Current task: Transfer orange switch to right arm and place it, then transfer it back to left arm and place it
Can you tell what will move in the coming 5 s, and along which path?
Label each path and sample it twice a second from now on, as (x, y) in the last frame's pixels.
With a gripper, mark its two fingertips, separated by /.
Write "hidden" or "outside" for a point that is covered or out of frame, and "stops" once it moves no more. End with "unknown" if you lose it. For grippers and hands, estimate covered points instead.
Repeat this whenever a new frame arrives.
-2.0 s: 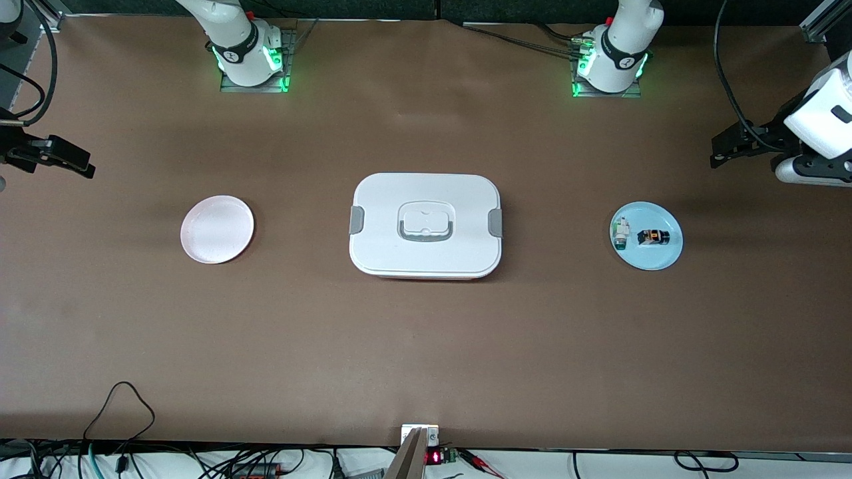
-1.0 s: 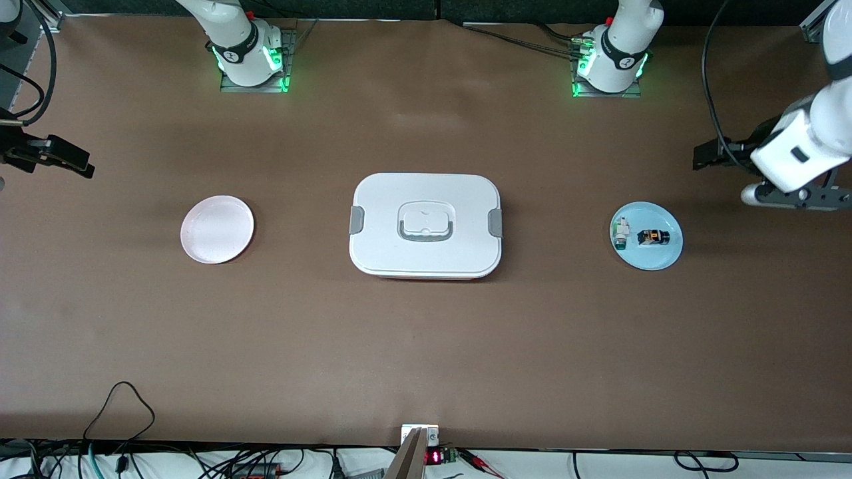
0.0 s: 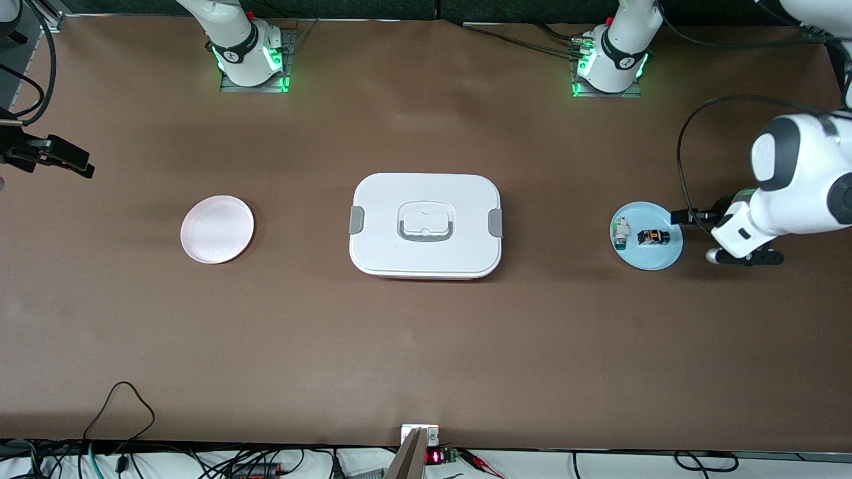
robot's left gripper: (673, 220)/(712, 220) (664, 242)/(699, 241) (648, 244)/(683, 243) (636, 244)/(670, 243) (634, 241)/(667, 241) (641, 241)/(674, 239) (642, 243)/(673, 237) (640, 245)/(672, 240) (649, 243)/(682, 238) (655, 250)/(684, 236) (651, 253)/(676, 234)

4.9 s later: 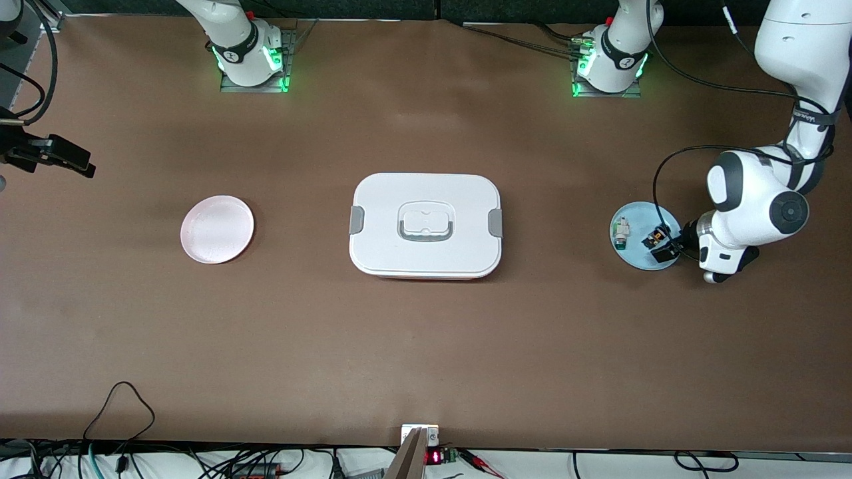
orange and black switch: (656, 238) (656, 239) (655, 239) (655, 239) (645, 230) (604, 205) (545, 169) (499, 118) (460, 105) (428, 119) (409, 126)
robot's left gripper: (653, 254)/(679, 236) (645, 249)/(670, 230) (642, 246)/(665, 228) (642, 245)/(661, 231) (636, 235)/(659, 225) (607, 208)/(634, 197) (537, 169)/(564, 154) (485, 120)/(510, 100) (451, 107)/(471, 77) (415, 131)/(428, 92) (395, 140)/(405, 99)
robot's right gripper: (35, 166)/(89, 172) (35, 166)/(89, 172) (35, 166)/(89, 172) (39, 168)/(93, 173) (42, 168)/(95, 173) (71, 175)/(121, 176) (152, 183)/(185, 177) (228, 186)/(242, 174) (269, 189)/(269, 170) (311, 176)/(302, 149) (335, 163)/(317, 133)

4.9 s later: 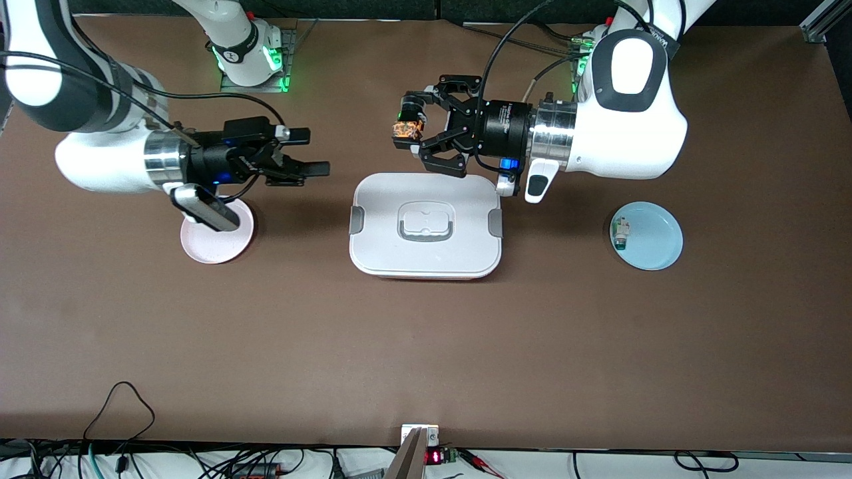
orange and black switch: (409, 126) (409, 126) (409, 126) (409, 126) (408, 126) (407, 126) (407, 126) (403, 129) (388, 140) (350, 165) (306, 193)
robot's left gripper: (395, 139)/(405, 99) (394, 139)/(404, 98) (394, 139)/(404, 98) (395, 140)/(405, 98) (395, 140)/(405, 98) (394, 139)/(404, 98) (394, 139)/(404, 98) (399, 148)/(412, 94) (400, 151)/(412, 96) (401, 151)/(413, 97) (406, 141)/(433, 113)
robot's right gripper: (330, 166)/(312, 136) (371, 150)/(354, 123) (397, 139)/(382, 112) (419, 128)/(406, 100) (420, 129)/(408, 103) (419, 126)/(414, 114) (419, 126)/(414, 114) (416, 132)/(411, 119) (405, 141)/(401, 127) (370, 169)/(368, 155) (310, 199)/(315, 187)

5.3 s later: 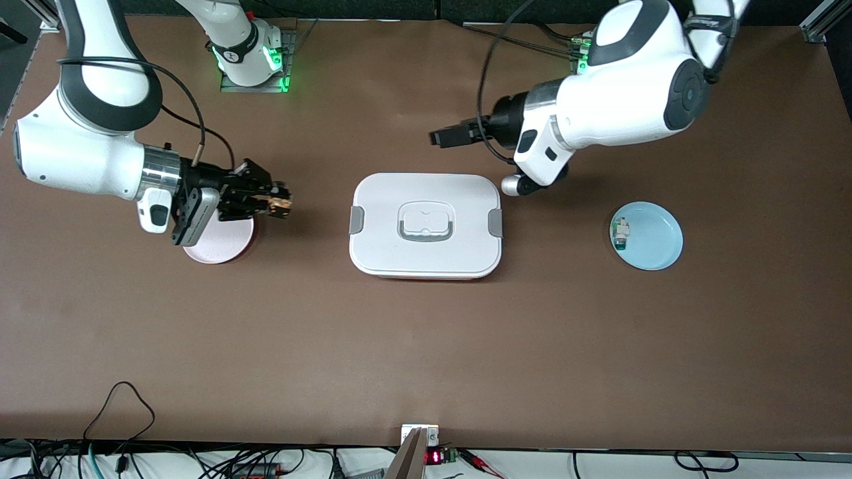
orange and black switch: (278, 201) (233, 210) (206, 219) (203, 225) (210, 226) (216, 225) stops
robot's left gripper: (433, 138)/(469, 127) (520, 138)/(567, 138) (574, 151)/(623, 148) (604, 159)/(655, 151) (668, 170)/(718, 168) (692, 165)/(744, 160) (708, 159)/(759, 153) (718, 163)/(770, 159) (705, 152)/(757, 150) (694, 148)/(746, 146) (688, 151)/(741, 148)
robot's right gripper: (277, 207)/(284, 196) (223, 214)/(231, 202) (197, 224)/(202, 210) (192, 237)/(195, 224) (206, 234)/(208, 221) (213, 231)/(215, 219) (212, 234)/(214, 220) (197, 250)/(205, 217) (170, 266)/(189, 229) (152, 252)/(187, 229) (144, 215)/(187, 205)

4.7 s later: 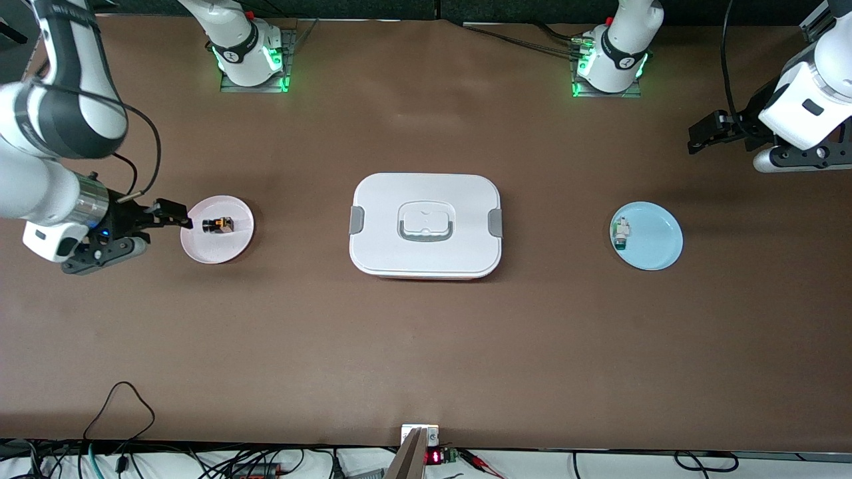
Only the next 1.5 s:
robot's right gripper: (148, 238)/(187, 224) (144, 194)/(190, 188) (73, 176)/(129, 180) (9, 190)/(65, 201)

